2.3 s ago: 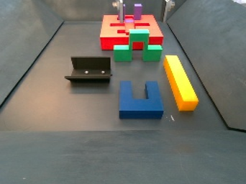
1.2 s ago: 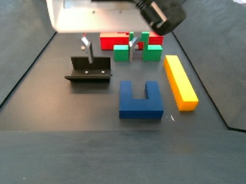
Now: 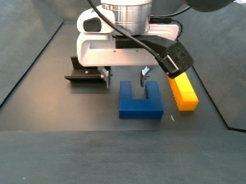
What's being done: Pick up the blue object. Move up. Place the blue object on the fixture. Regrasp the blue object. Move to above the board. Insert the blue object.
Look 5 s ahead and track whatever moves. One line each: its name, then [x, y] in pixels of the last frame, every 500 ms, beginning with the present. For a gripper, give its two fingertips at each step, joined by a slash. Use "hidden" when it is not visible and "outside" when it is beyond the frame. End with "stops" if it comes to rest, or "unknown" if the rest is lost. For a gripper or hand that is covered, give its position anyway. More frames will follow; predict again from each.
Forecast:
blue U-shaped block: [141, 101] [141, 101] [141, 101] [141, 101] [143, 100] [143, 101] [141, 100] [141, 96] [143, 88] [134, 82] [116, 65]
gripper: [108, 85]/[139, 85] [109, 88]/[139, 88] [109, 91]/[139, 90] [110, 92]/[139, 91] [119, 91]/[132, 91] [118, 93]/[131, 92] [116, 91]/[130, 91] [116, 82]/[130, 82] [116, 78]/[130, 78] [113, 77]/[127, 77] [95, 58]/[111, 59]

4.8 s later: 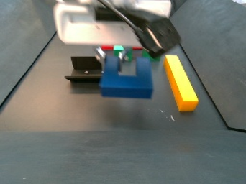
blue U-shaped block: [126, 78] [100, 46] [91, 40] [82, 33] [83, 43] [84, 52] [86, 55] [89, 59] [88, 60] stops
gripper: [104, 69]/[119, 70] [82, 35]/[98, 37] [68, 18]/[84, 20] [62, 17]/[77, 20] [64, 35]/[77, 37] [66, 39]/[79, 40] [68, 41]/[81, 42] [70, 43]/[83, 45] [71, 46]/[83, 47] [69, 47]/[81, 49] [59, 45]/[87, 48]

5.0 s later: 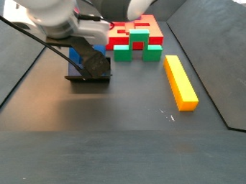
gripper: [59, 45]/[87, 48] [52, 36]/[83, 39] [47, 26]/[78, 27] [41, 22]/[71, 21] [43, 30]/[71, 30] [44, 37]/[72, 37] [51, 38]/[80, 37] [55, 40]/[84, 39] [57, 41]/[84, 40] [61, 49]/[88, 48] [60, 54]/[87, 53]

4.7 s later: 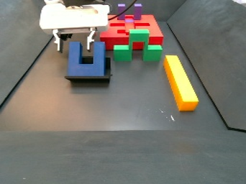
gripper: [60, 51]/[87, 50] [60, 54]/[87, 53] [67, 56]/[80, 56] [69, 56]/[81, 56] [69, 56]/[81, 56] [65, 47]/[78, 47] outside outside outside outside outside

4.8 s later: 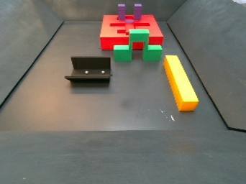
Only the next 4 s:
blue U-shaped block: hidden hidden [123, 1] [128, 7] [129, 14] [130, 17] [132, 18] [132, 20] [132, 27]
gripper: outside outside outside outside [112, 9]/[123, 10] [113, 13]/[123, 14] [114, 13]/[125, 14] [116, 15]/[126, 15] [116, 24]/[126, 24]

